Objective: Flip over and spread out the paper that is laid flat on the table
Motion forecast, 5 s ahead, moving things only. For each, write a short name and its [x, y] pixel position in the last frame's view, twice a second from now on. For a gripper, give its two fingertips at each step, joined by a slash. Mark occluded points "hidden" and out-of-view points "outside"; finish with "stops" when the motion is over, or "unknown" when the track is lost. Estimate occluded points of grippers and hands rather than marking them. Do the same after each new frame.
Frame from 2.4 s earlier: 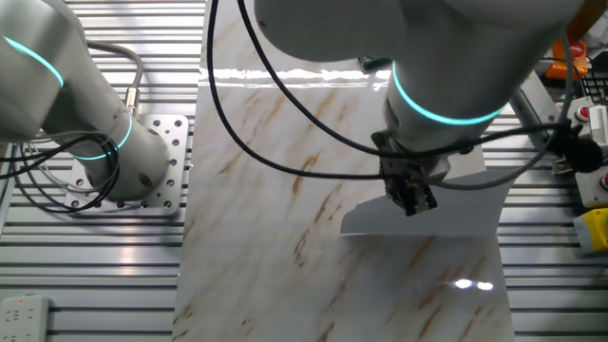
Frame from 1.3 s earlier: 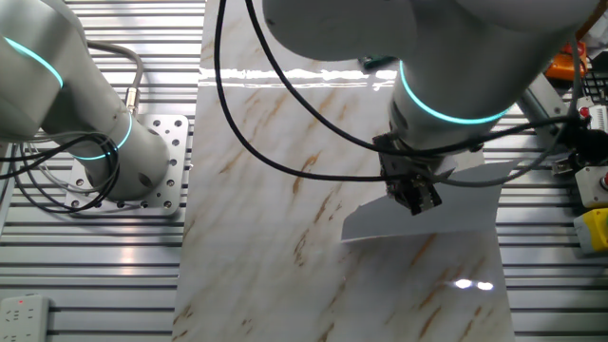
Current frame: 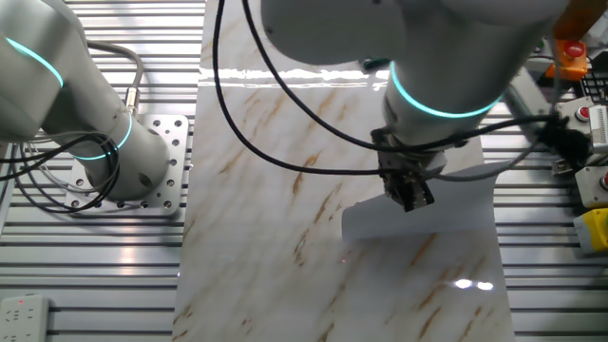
white paper sheet: [427, 205] [427, 206] [431, 203] [432, 202] [432, 200] [429, 200] [431, 219] [439, 279] stops
gripper: [390, 191]/[390, 191] [390, 186]/[390, 186] [390, 176]/[390, 176] [391, 164]/[391, 164] [387, 161]/[387, 161] [383, 160]/[383, 160] [383, 160]/[383, 160] [382, 155]/[385, 165] stops

